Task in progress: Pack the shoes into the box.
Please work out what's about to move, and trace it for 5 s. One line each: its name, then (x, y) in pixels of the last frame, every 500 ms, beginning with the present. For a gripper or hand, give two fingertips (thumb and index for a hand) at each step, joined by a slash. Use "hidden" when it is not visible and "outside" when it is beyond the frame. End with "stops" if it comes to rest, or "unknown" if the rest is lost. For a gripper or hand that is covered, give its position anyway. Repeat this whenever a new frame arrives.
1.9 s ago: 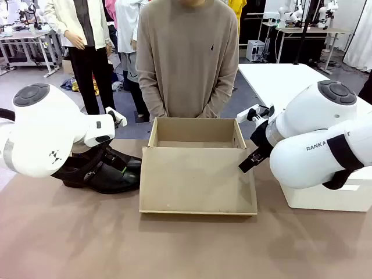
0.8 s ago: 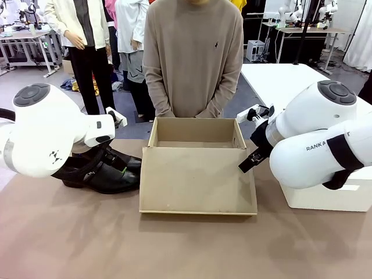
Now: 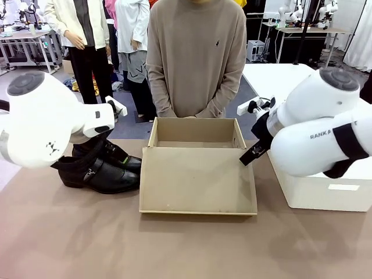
white tissue paper: hidden (321, 146) (321, 146) (321, 146) (321, 146) (321, 146) (321, 146) (321, 146) (314, 129) (296, 86) (263, 69)
hand on the right: outside outside outside outside outside outside (315, 103)/(324, 105) (325, 128)/(333, 127) (323, 130)/(330, 125) (294, 71)/(300, 64) (254, 55)/(251, 48)
robot's left gripper: (124, 160)/(105, 148) (122, 147)/(103, 133) (119, 136)/(105, 120) (108, 128)/(101, 111) (98, 129)/(95, 113) (97, 130)/(93, 114) (97, 130)/(93, 114) (97, 130)/(93, 114) (96, 130)/(93, 115) (86, 124)/(89, 108) (75, 122)/(85, 106)
robot's right gripper: (264, 148)/(244, 163) (267, 129)/(246, 143) (267, 114)/(249, 130) (277, 110)/(270, 126) (282, 109)/(280, 124) (285, 110)/(284, 124) stops

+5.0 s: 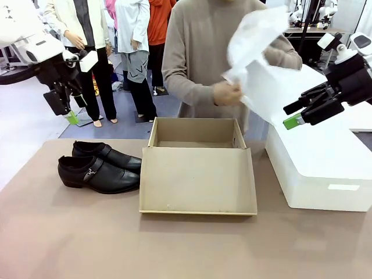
white tissue paper: (263, 69) (222, 101) (196, 128) (197, 138) (199, 140) (198, 149) (196, 155) stops
hand on the left: (239, 85)/(241, 93) (193, 100)/(191, 108) (163, 104)/(159, 114) (168, 94)/(166, 102) (174, 87)/(174, 94) (192, 135)/(184, 149) (203, 176)/(188, 194) (180, 151)/(166, 157) (158, 133)/(150, 134) (158, 131)/(151, 134) (167, 134)/(155, 139)
hand on the right: (254, 55)/(251, 48) (241, 87)/(237, 89) (237, 98)/(232, 107) (236, 94)/(232, 100) (232, 94)/(228, 98) (230, 107)/(232, 111) (227, 117)/(233, 122) (229, 118)/(236, 123) (232, 120)/(238, 124) (210, 120)/(212, 128) (183, 123)/(179, 135)
robot's left gripper: (75, 122)/(85, 106) (73, 123)/(83, 108) (75, 122)/(85, 108) (78, 126)/(88, 111) (75, 133)/(85, 118) (81, 134)/(89, 120) (84, 135)/(92, 121) (85, 135)/(92, 121) (89, 136)/(95, 123) (88, 142)/(95, 130) (88, 144)/(96, 133)

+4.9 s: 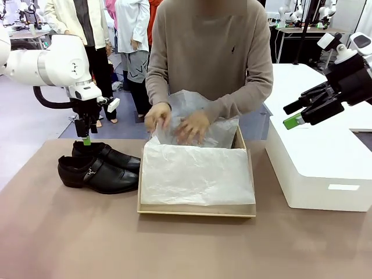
black leather shoe: (108, 157) (108, 157) (108, 157) (108, 157) (108, 157) (108, 157) (108, 157) (108, 156) (105, 150) (101, 141) (96, 125)
white tissue paper: (196, 153) (197, 152) (198, 150) (198, 153) (200, 156) (201, 158) (201, 160) (201, 162) (202, 165) (202, 167) (199, 166)
hand on the left: (166, 127)/(153, 131) (173, 159)/(162, 171) (179, 188)/(172, 203) (180, 200)/(179, 208) (188, 202)/(186, 210) (182, 156)/(183, 163) (176, 110)/(179, 114) (182, 108)/(185, 110) (175, 114)/(176, 118) (167, 121)/(166, 127) (180, 104)/(177, 111)
hand on the right: (181, 120)/(176, 133) (192, 135)/(192, 145) (198, 142)/(202, 152) (184, 121)/(184, 137) (179, 134)/(181, 148) (189, 141)/(194, 153) (202, 141)/(207, 149) (210, 123)/(209, 130) (214, 120)/(212, 127) (217, 121)/(216, 128) (227, 119)/(232, 127)
robot's left gripper: (88, 143)/(95, 132) (90, 145)/(98, 134) (90, 148)/(98, 138) (91, 146)/(100, 135) (92, 150)/(101, 140) (93, 152)/(102, 142) (95, 153)/(100, 147) (97, 151)/(98, 150) (97, 149)/(98, 149) (89, 135)/(90, 134) (83, 118)/(83, 118)

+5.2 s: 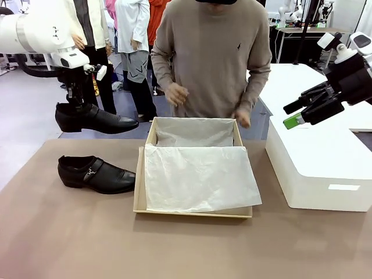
black leather shoe: (95, 119) (95, 120) (99, 117) (103, 113) (122, 111) (137, 110) (137, 110) (140, 110) (152, 110) (169, 112) (177, 114)
hand on the left: (188, 94)/(184, 101) (174, 115)/(166, 120) outside outside outside outside outside outside outside outside outside
hand on the right: (234, 117)/(242, 126) (239, 132)/(243, 138) outside outside outside outside outside outside outside outside outside
robot's left gripper: (82, 114)/(82, 113) (82, 113)/(82, 113) (82, 114)/(82, 114) (91, 107)/(91, 106) (110, 102)/(110, 101) (124, 104)/(124, 103) (123, 104)/(123, 104) (123, 105)/(124, 104) (134, 105)/(135, 105) (153, 107)/(153, 106) (161, 109)/(161, 109)

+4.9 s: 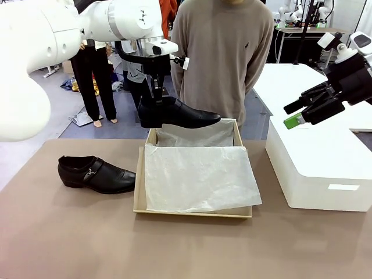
black leather shoe: (177, 114) (177, 115) (186, 118) (190, 124) (191, 130) (191, 134) (190, 138) (189, 142) (188, 148) stops
robot's left gripper: (161, 109)/(161, 108) (160, 110)/(160, 109) (168, 111)/(168, 110) (175, 117)/(175, 116) (176, 122)/(176, 122) (176, 126)/(176, 126) (175, 131)/(175, 131) (174, 135)/(174, 134) (174, 136)/(174, 133) (171, 125)/(170, 117) (170, 123)/(169, 114)

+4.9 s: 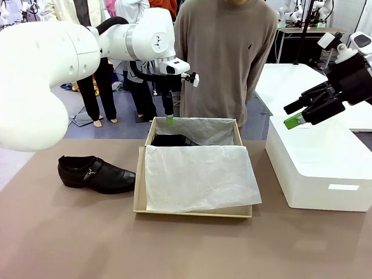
black leather shoe: (188, 150) (188, 150) (188, 150) (188, 150) (188, 150) (188, 142) (192, 136) stops
hand on the left: outside outside outside (182, 98)/(184, 104) (176, 123)/(175, 130) (172, 129)/(172, 135) (166, 118)/(162, 121) (158, 118)/(151, 121) (162, 119)/(155, 125) (163, 113)/(157, 118) (168, 115)/(164, 131)
hand on the right: outside (242, 139)/(245, 145) (242, 139)/(245, 145) (230, 105)/(234, 114) (209, 115)/(213, 125) (201, 136)/(201, 145) (203, 135)/(201, 143) (204, 133)/(201, 141) (210, 124)/(206, 129) (221, 111)/(217, 114) (226, 118)/(223, 125)
robot's left gripper: (170, 122)/(169, 113) (171, 123)/(169, 114) (170, 122)/(169, 112) (147, 103)/(150, 93) (118, 108)/(127, 97) (100, 125)/(109, 114) (102, 126)/(111, 114) (101, 126)/(109, 115) (81, 135)/(91, 122) (75, 145)/(85, 131) (77, 153)/(86, 138)

